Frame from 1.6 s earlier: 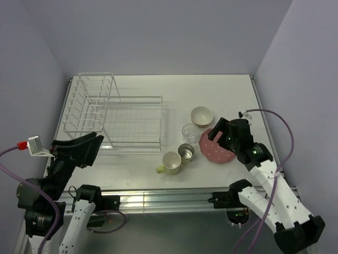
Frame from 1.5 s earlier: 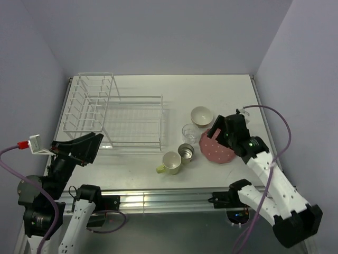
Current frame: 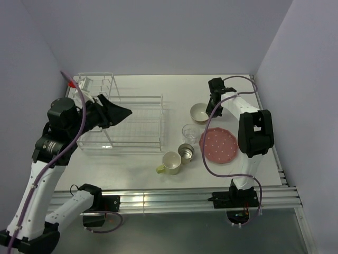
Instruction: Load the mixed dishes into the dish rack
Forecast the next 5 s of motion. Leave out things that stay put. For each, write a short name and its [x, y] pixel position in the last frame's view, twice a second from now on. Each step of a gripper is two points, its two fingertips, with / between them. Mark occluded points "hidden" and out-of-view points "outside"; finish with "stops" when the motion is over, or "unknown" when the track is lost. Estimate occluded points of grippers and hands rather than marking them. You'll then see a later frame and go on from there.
beige floral bowl: [200, 113] [187, 119] [175, 126] [163, 133] [163, 136] [160, 136] [157, 138] [156, 137] [156, 136] [154, 136] [151, 132]
robot's left gripper: [124, 113]/[131, 111] [145, 110]/[156, 109] [152, 115]/[163, 115] [155, 125]/[161, 125] [157, 130]/[158, 130] [154, 129]/[156, 130] [154, 129]/[155, 130] [154, 127]/[156, 128] [155, 127]/[156, 128] [152, 126]/[154, 127] [148, 122]/[150, 123]
robot's right gripper: [211, 117]/[211, 117] [199, 105]/[200, 105] [189, 117]/[189, 117] [176, 128]/[176, 128] [176, 128]/[176, 127] [167, 128]/[180, 125] [167, 136]/[183, 130] [163, 151]/[173, 141] [161, 149]/[169, 140] [158, 144]/[166, 137] [153, 137]/[160, 132]

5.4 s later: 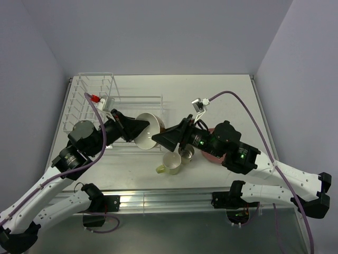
beige floral bowl: [149, 131] [146, 136] [146, 136] [147, 132] [145, 122] [143, 111] [145, 103] [147, 105] stops
robot's left gripper: [147, 121]/[149, 122] [143, 120]/[151, 123] [138, 120]/[148, 123] [131, 121]/[143, 124] [113, 118]/[127, 122] [106, 122]/[120, 127] [105, 125]/[119, 130] [105, 127]/[119, 132] stops
robot's right gripper: [152, 136]/[159, 132] [149, 138]/[157, 134] [148, 137]/[157, 134] [148, 132]/[158, 130] [139, 118]/[152, 116] [129, 104]/[143, 100] [134, 103]/[148, 97] [140, 111]/[151, 103] [140, 112]/[149, 102] stops

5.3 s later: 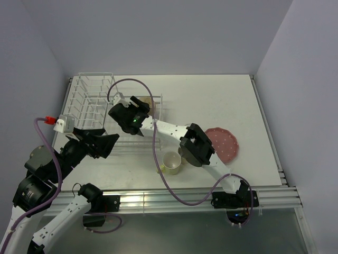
beige floral bowl: [146, 106] [147, 108] [148, 109] [147, 112] hidden hidden [149, 119] [149, 119] [149, 119] [142, 119] [136, 120]
robot's right gripper: [138, 114]/[147, 104] [138, 114]/[147, 105] [142, 118]/[149, 108] [143, 123]/[151, 111] [139, 126]/[150, 113] [141, 122]/[155, 112] [139, 121]/[152, 113] [146, 114]/[147, 113] [146, 110]/[146, 110] [140, 112]/[140, 112] [121, 117]/[121, 117]

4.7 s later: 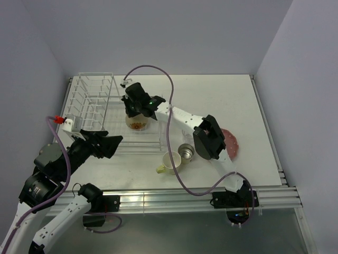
beige floral bowl: [137, 120] [135, 120] [135, 119] [121, 122] [115, 123] stops
light green mug: [171, 163] [171, 163] [171, 163] [171, 163] [171, 163] [171, 163] [171, 163] [171, 163] [171, 163] [168, 165] [161, 156]
robot's left gripper: [107, 132]/[121, 136] [107, 132]/[121, 136] [109, 132]/[123, 136] [109, 131]/[123, 135] [117, 131]/[129, 135] [139, 142]/[148, 146] [153, 155]/[163, 158] [156, 155]/[166, 157] [161, 157]/[167, 159] [163, 159]/[163, 159] [154, 149]/[154, 149]
robot's right gripper: [126, 113]/[126, 113] [129, 110]/[129, 110] [145, 110]/[145, 110] [130, 115]/[130, 115] [141, 108]/[141, 108] [179, 123]/[192, 123] [191, 144]/[203, 145] [198, 146]/[209, 147] [200, 146]/[211, 148] [199, 148]/[210, 149] [181, 149]/[193, 146]

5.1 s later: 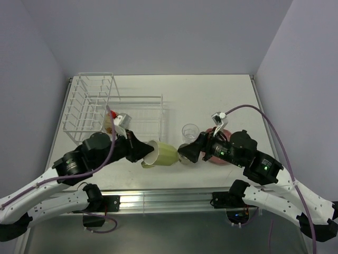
light green mug: [160, 154] [150, 151] [147, 149] [144, 146] [142, 145] [140, 144] [133, 135] [124, 103] [140, 103] [146, 110] [147, 110]
robot's left gripper: [152, 147]/[153, 148] [141, 142]/[141, 143] [138, 140]/[138, 141] [136, 138]/[136, 138] [135, 137]/[135, 137] [134, 136]/[134, 136] [109, 132]/[113, 133] [95, 133]/[108, 131] [105, 134]/[120, 135] [111, 135]/[125, 137] [115, 135]/[128, 138]
robot's right gripper: [178, 149]/[189, 144] [169, 149]/[170, 138] [170, 150]/[165, 135] [161, 151]/[156, 137] [155, 148]/[149, 133] [148, 144]/[143, 132] [141, 136]/[142, 126] [120, 98]/[134, 94] [132, 100]/[147, 96] [136, 107]/[150, 102] [137, 107]/[151, 102]

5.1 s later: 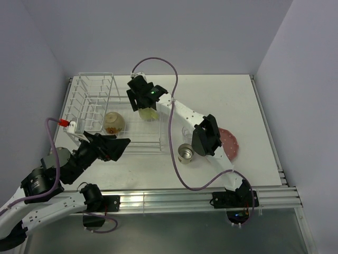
clear drinking glass: [191, 134] [191, 134] [191, 134] [190, 134] [184, 131] [166, 131] [160, 144] [157, 148] [146, 148] [137, 148] [133, 148]
robot's left gripper: [116, 136]/[129, 139] [129, 142]/[143, 144] [150, 150]/[162, 153] [154, 152]/[167, 156] [150, 150]/[164, 153] [149, 140]/[165, 143] [144, 139]/[157, 141] [150, 143]/[151, 144] [135, 141]/[135, 141] [118, 140]/[118, 140] [118, 140]/[118, 140]
robot's right gripper: [137, 106]/[151, 101] [136, 98]/[153, 92] [185, 110]/[203, 112] [194, 129]/[205, 132] [196, 132]/[196, 132] [172, 126]/[173, 126] [168, 139]/[168, 139] [157, 144]/[178, 137] [172, 141]/[185, 134] [154, 149]/[158, 138] [140, 151]/[140, 140]

